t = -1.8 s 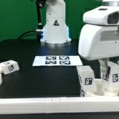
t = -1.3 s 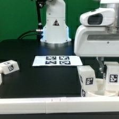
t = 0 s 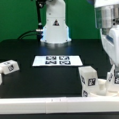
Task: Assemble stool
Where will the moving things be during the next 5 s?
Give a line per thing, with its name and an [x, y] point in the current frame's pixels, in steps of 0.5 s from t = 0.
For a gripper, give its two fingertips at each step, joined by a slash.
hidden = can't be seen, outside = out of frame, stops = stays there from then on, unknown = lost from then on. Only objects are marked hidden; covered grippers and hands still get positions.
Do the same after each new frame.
white tagged stool leg: [115, 80] [115, 80] [115, 80] [115, 80] [115, 80] [115, 80] [115, 80] [114, 81] [114, 81] [113, 81] [111, 81]
gripper: [116, 72]/[118, 76] [116, 69]/outside [113, 66]/outside [114, 66]/outside [114, 68]/outside [116, 70]/outside [118, 80]/outside [115, 78]/outside [112, 78]/outside [107, 76]/outside [107, 75]/[116, 79]

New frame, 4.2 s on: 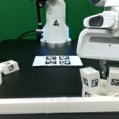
white tagged stool leg: [114, 81] [112, 81] [110, 81] [110, 81] [110, 81] [110, 81] [110, 81] [110, 81] [110, 81] [110, 81] [108, 82]
white tagged stool leg: [91, 81] [90, 81] [89, 81] [88, 80] [88, 80] [88, 80] [88, 80] [88, 80] [88, 80] [88, 80] [86, 78]
gripper: [111, 77]/outside [107, 76]/[118, 79] [108, 75]/[113, 79] [108, 74]/[113, 81] [104, 64]/outside [99, 63]/outside [98, 64]/outside [106, 67]/outside [111, 74]/[117, 67] [108, 78]/[113, 71] [106, 75]/[115, 73]

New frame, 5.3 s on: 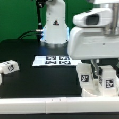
white tagged stool leg: [108, 82] [109, 82] [111, 82] [115, 83] [113, 83] stops
white tagged stool leg: [86, 77] [86, 77] [86, 77] [89, 78] [87, 78] [87, 78] [87, 78] [87, 78] [87, 78] [87, 78] [87, 77]
gripper: [102, 75]/[115, 74] [104, 74]/[118, 75] [108, 73]/[118, 76] [118, 73]/outside [118, 72]/outside [114, 63]/outside [108, 65]/outside [109, 69]/outside [110, 71]/outside [116, 80]/outside [113, 86]/[117, 80]

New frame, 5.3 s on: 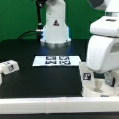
white tagged stool leg: [113, 82] [110, 83] [104, 83] [96, 83] [90, 82] [89, 82] stops
white tagged stool leg: [87, 76] [87, 75] [89, 74] [93, 73] [98, 73] stops
gripper: [111, 84]/[118, 81] [106, 84]/[117, 83] [97, 83]/[111, 85] [93, 83]/[105, 86] [87, 80]/[93, 85] [79, 67]/[93, 74] [77, 62]/[92, 69] [62, 56]/[79, 60] [59, 58]/[78, 61] [32, 57]/[47, 60] [27, 58]/[42, 61]

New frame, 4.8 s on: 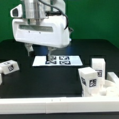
white tagged stool leg: [8, 67] [8, 67] [8, 67] [8, 67] [10, 67] [15, 67] [21, 67] [28, 68] [34, 68] stops
gripper: [33, 57]/[48, 60] [14, 55]/[27, 57] [10, 56]/[22, 58] [4, 63]/[14, 66] [6, 66]/[14, 68] [21, 66]/[20, 69] [26, 67]/[21, 70] [35, 69]/[26, 70] [38, 69]/[29, 70] [42, 67]/[28, 69] [42, 60]/[32, 63]

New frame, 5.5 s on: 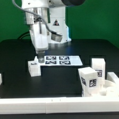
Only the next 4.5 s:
gripper: [39, 59]/[39, 63] [34, 59]/[45, 61] [33, 62]/[51, 62] [33, 63]/[51, 62] [35, 65]/[54, 62] [30, 66]/[49, 63] [31, 66]/[50, 64] [25, 63]/[43, 61] [23, 66]/[41, 66] [23, 67]/[41, 67]

